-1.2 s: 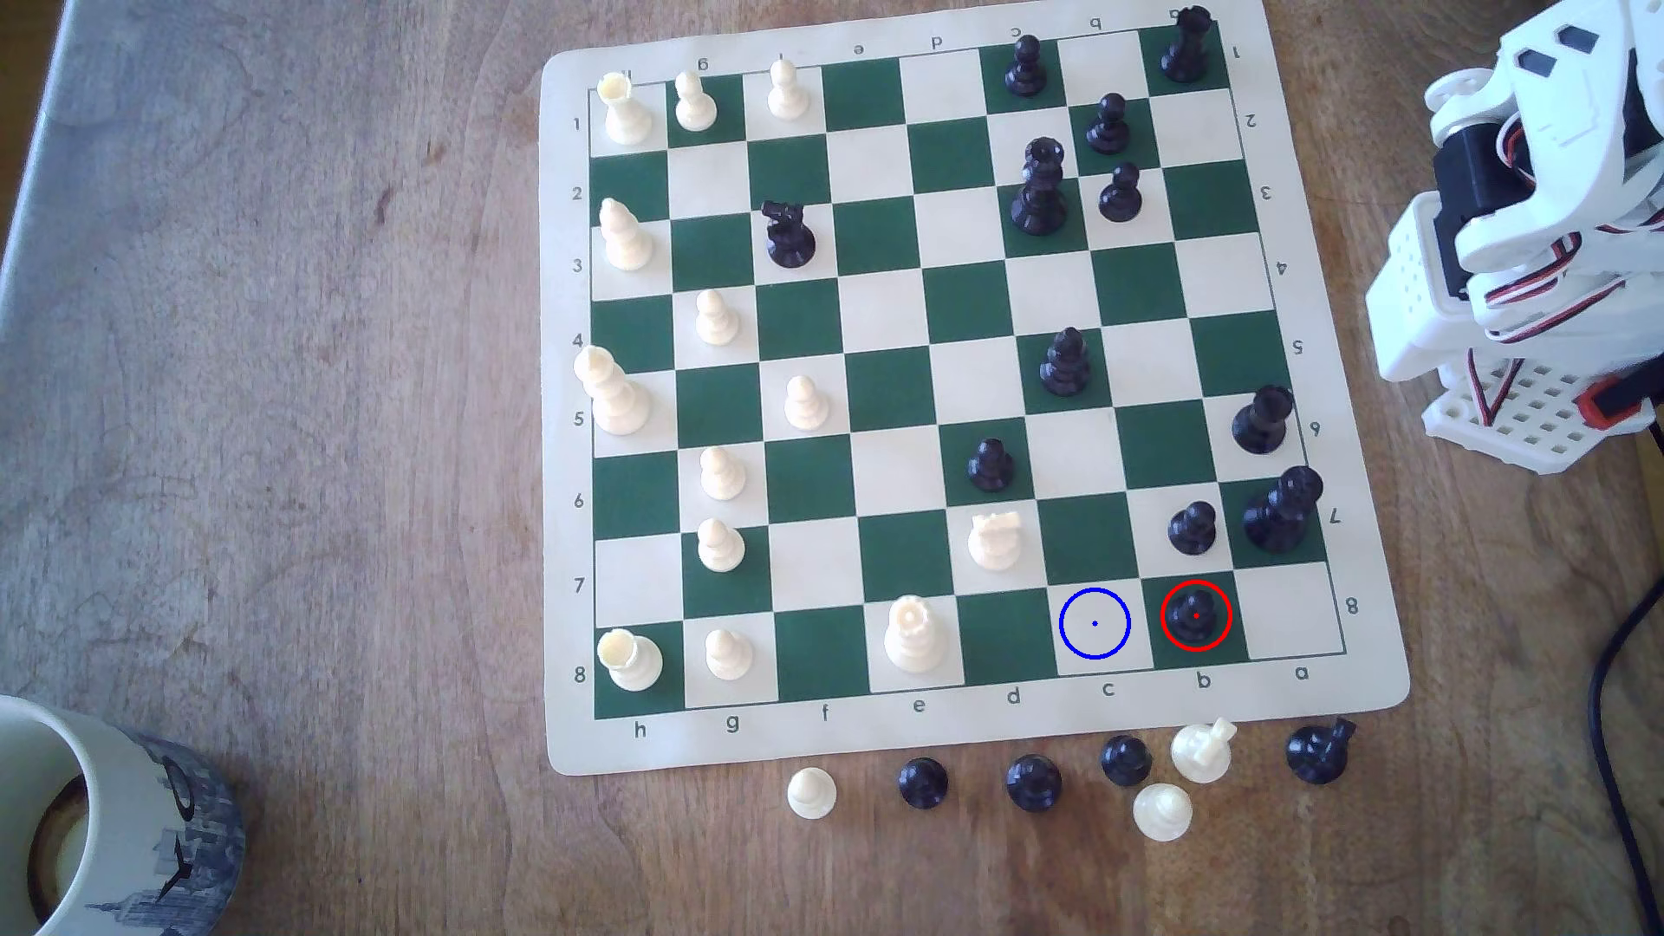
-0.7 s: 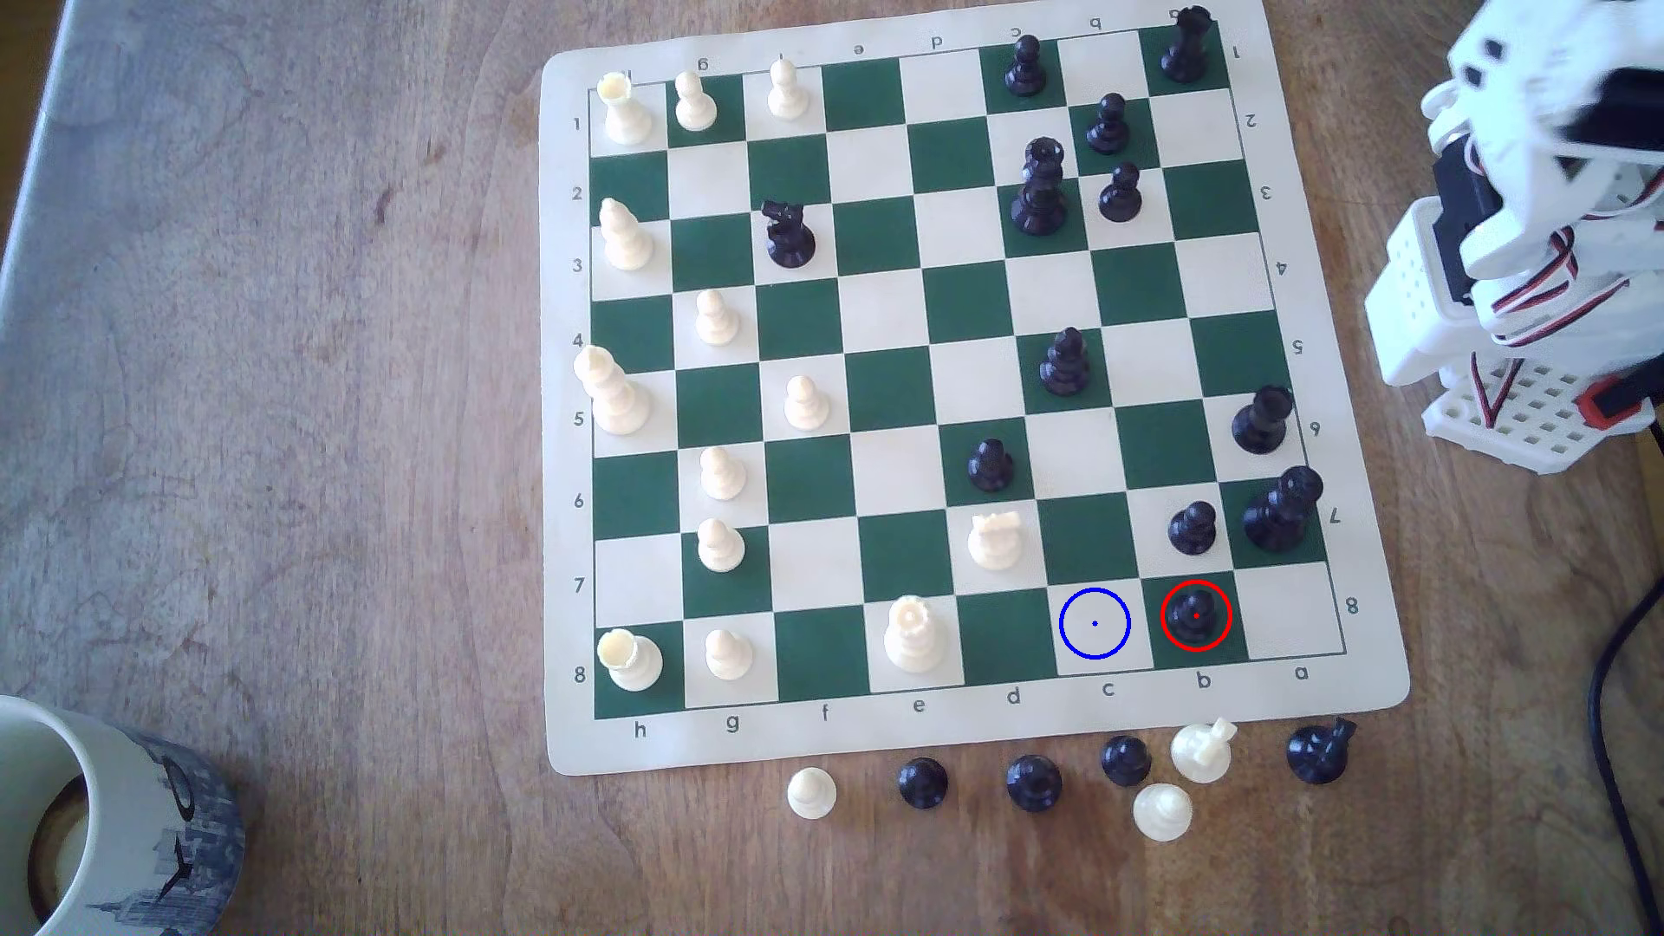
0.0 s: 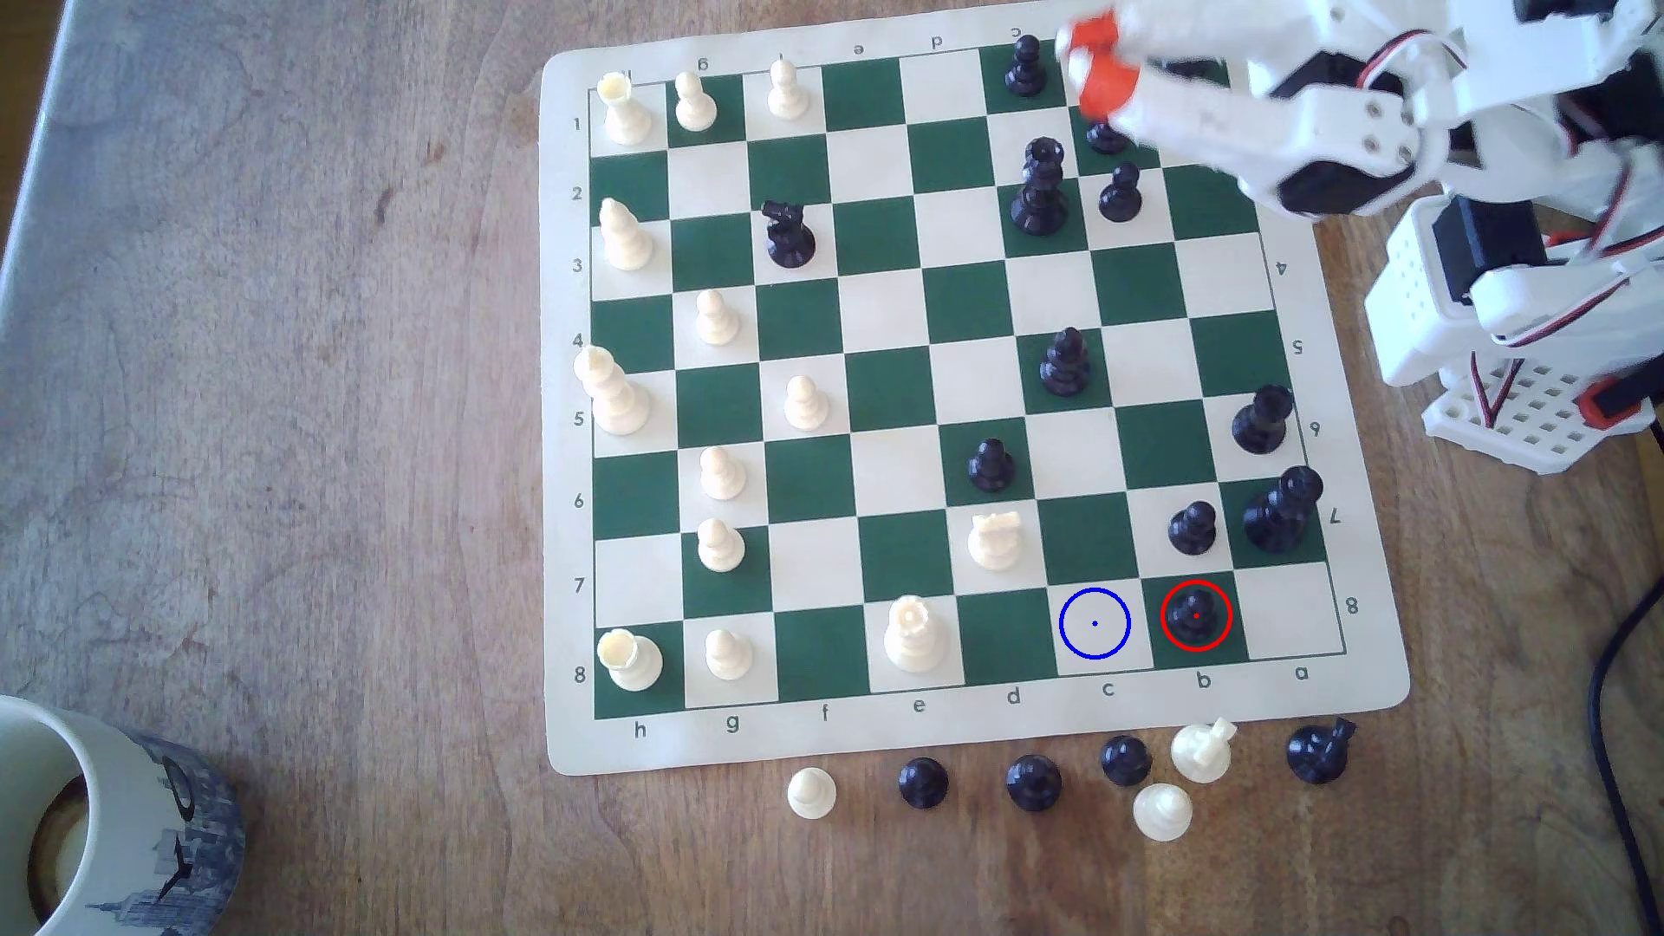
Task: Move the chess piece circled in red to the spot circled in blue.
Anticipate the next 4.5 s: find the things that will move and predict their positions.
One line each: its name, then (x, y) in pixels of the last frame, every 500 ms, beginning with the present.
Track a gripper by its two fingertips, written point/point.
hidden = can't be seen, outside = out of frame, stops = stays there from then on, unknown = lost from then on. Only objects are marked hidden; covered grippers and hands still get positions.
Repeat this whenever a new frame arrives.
gripper: (1055, 66)/(1055, 67) (1141, 408)/(1149, 419) (1196, 525)/(1237, 561) (1196, 578)/(1228, 604) (1181, 592)/(1209, 616) (1176, 611)/(1203, 633) (1183, 616)/(1200, 629) (1187, 614)/(1203, 626) (1109, 628)/(1124, 641) (1080, 615)/(1093, 629)

